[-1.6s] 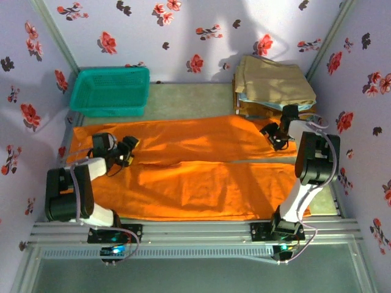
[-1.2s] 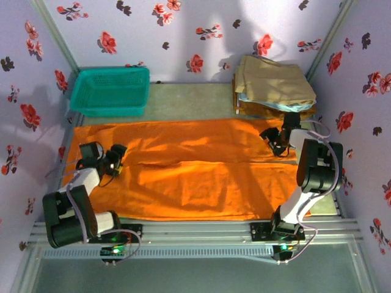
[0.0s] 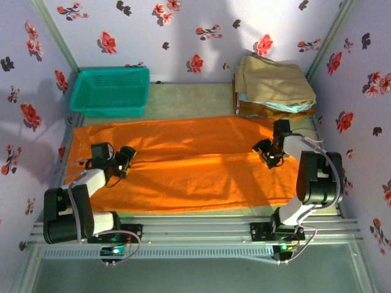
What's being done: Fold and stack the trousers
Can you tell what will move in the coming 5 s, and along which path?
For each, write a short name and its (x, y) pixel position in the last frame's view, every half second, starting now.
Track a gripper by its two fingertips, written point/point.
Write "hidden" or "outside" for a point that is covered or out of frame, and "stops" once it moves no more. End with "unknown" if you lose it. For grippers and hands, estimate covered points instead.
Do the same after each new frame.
robot's left gripper: (129, 166)/(134, 153) (116, 158)/(122, 144) (73, 200)/(73, 184) (77, 212)/(74, 199) (75, 209)/(73, 199) (74, 209)/(72, 197) (77, 212)/(76, 203) (79, 204)/(79, 203) (85, 192)/(85, 192) (87, 188)/(87, 188) (86, 185)/(85, 185)
robot's right gripper: (256, 152)/(265, 163) (259, 147)/(268, 158) (230, 152)/(241, 160) (228, 159)/(239, 167) (229, 159)/(240, 167) (229, 159)/(240, 168) (228, 158)/(240, 167) (243, 157)/(256, 167) (273, 181)/(281, 192) (269, 197)/(274, 207) (265, 197)/(268, 206)

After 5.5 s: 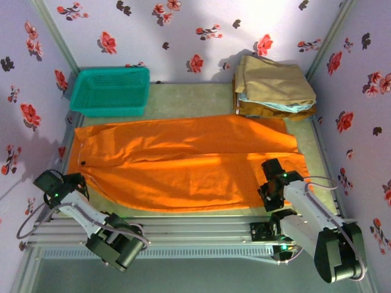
orange trousers: (187, 164) (187, 161) (185, 152) (184, 142) (182, 139) (182, 139) (181, 139) (181, 139) (180, 139) (180, 137) (181, 132)
robot's left gripper: (82, 180)/(82, 180) (80, 176)/(79, 176) (70, 159)/(70, 158) (76, 121)/(76, 121) (82, 120)/(82, 120) (85, 131)/(86, 116) (120, 154)/(125, 140) (121, 171)/(128, 158) (120, 168)/(124, 160) (120, 165)/(124, 157) (120, 146)/(120, 146)
robot's right gripper: (262, 198)/(266, 206) (265, 196)/(265, 197) (270, 159)/(270, 159) (263, 130)/(264, 130) (256, 124)/(256, 124) (253, 118)/(262, 122) (260, 123)/(271, 128) (234, 156)/(246, 164) (231, 152)/(240, 161) (238, 150)/(239, 152) (238, 142)/(238, 143)

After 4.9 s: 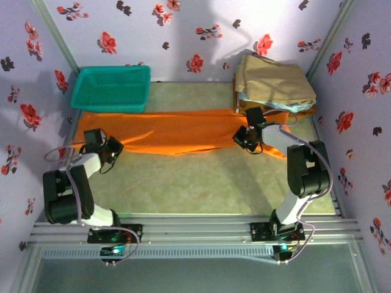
orange trousers: (181, 131) (181, 134) (183, 154) (183, 158) (183, 158) (183, 158) (183, 158) (183, 158) (183, 158) (184, 156) (184, 154)
robot's left gripper: (120, 147)/(120, 147) (117, 147)/(118, 147) (115, 168)/(115, 168) (105, 162)/(113, 142) (117, 159)/(124, 142) (117, 157)/(123, 140) stops
robot's right gripper: (238, 143)/(238, 143) (240, 144)/(240, 145) (242, 169)/(243, 169) (265, 132)/(275, 141) (267, 134)/(273, 142) (268, 137)/(268, 137) (259, 132)/(264, 137) (261, 137)/(263, 138) (263, 135)/(263, 135) (265, 123)/(265, 123) (257, 121)/(265, 125)

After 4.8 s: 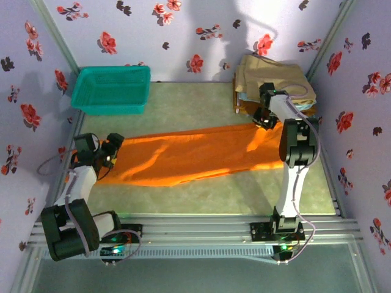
robot's left gripper: (116, 155)/(122, 139) (139, 152)/(150, 142) (180, 171)/(195, 169) (189, 165)/(204, 161) (193, 163)/(208, 159) (216, 164)/(231, 163) (222, 159)/(234, 156) (223, 157)/(233, 153) (240, 161)/(248, 160) (237, 159)/(245, 158) (234, 158)/(241, 157)
robot's right gripper: (260, 127)/(263, 128) (260, 135)/(269, 141) (249, 164)/(258, 175) (242, 153)/(250, 164) (238, 146)/(246, 157) (237, 142)/(245, 153) (238, 144)/(245, 154) (245, 145)/(253, 156) (254, 162)/(254, 163) stops

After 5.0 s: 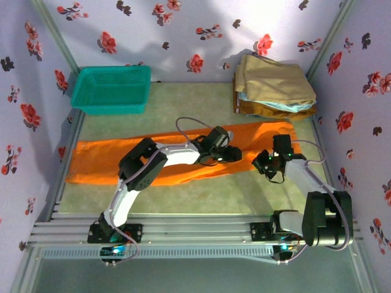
robot's left gripper: (234, 157)/(241, 156) (230, 150)/(235, 149) (223, 148)/(228, 147) (210, 156)/(215, 155) (203, 159)/(208, 158) (200, 157)/(204, 156) (199, 155)/(204, 154) (198, 160)/(205, 159) (169, 159)/(175, 154) (157, 153)/(159, 148) (145, 153)/(152, 143)
robot's right gripper: (253, 165)/(254, 166) (248, 162)/(252, 167) (243, 157)/(246, 161) (240, 158)/(243, 162) (240, 156)/(241, 158) (242, 155)/(242, 156) (247, 160)/(247, 160) (245, 167)/(254, 173) (259, 144)/(267, 151) (264, 153)/(268, 159) (278, 145)/(289, 159)

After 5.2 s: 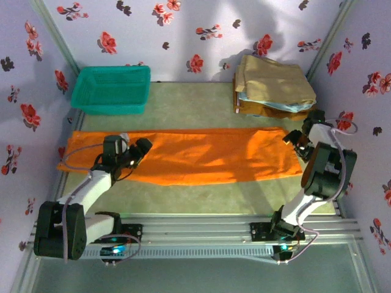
orange trousers: (180, 154) (180, 155) (176, 157) (162, 158) (157, 158) (153, 158) (151, 159) (151, 159) (150, 159) (171, 161) (200, 162)
robot's left gripper: (143, 155)/(151, 144) (142, 158)/(149, 147) (138, 158)/(147, 148) (130, 158)/(138, 145) (130, 159)/(138, 146) (129, 159)/(137, 145) (132, 156)/(140, 144) (146, 157)/(155, 148) (145, 157)/(154, 147) (135, 154)/(145, 144) (128, 157)/(138, 146)
robot's right gripper: (287, 144)/(300, 158) (287, 153)/(288, 153) (287, 144)/(288, 144) (219, 137)/(220, 137) (188, 143)/(189, 143) (161, 148)/(171, 150) (190, 131)/(202, 136) (222, 157)/(235, 163) (224, 166)/(226, 167) (242, 157)/(242, 158) (279, 164)/(280, 164)

